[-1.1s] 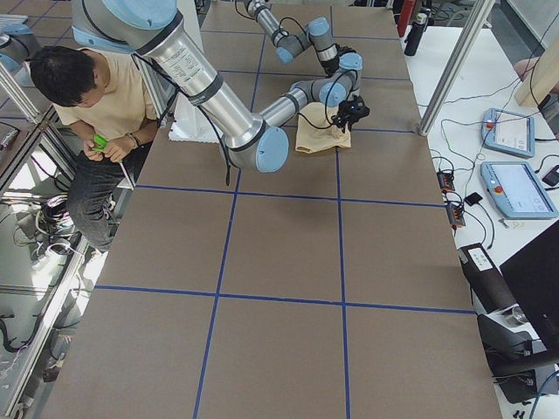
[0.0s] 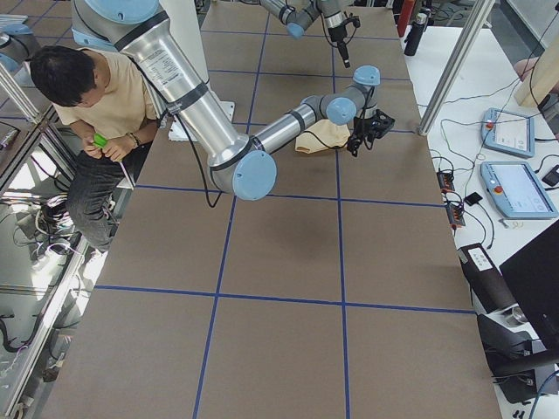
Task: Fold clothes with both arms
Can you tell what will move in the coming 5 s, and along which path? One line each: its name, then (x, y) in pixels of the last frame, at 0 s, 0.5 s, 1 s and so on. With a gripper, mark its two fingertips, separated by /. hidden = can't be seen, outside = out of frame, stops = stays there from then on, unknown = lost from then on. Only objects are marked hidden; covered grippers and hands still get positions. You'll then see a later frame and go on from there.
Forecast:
robot's left gripper: (347, 67)/(349, 70) (341, 33)/(338, 37) outside/(329, 1) outside outside outside outside outside stops
robot's right gripper: (369, 141)/(355, 154) (363, 179)/(355, 198) (341, 247)/(342, 275) (329, 257)/(331, 287) (321, 260)/(323, 290) (316, 262)/(318, 292) (317, 259)/(319, 289) (317, 258)/(319, 288) (316, 258)/(318, 288) (313, 255)/(314, 285) (311, 256)/(312, 287)

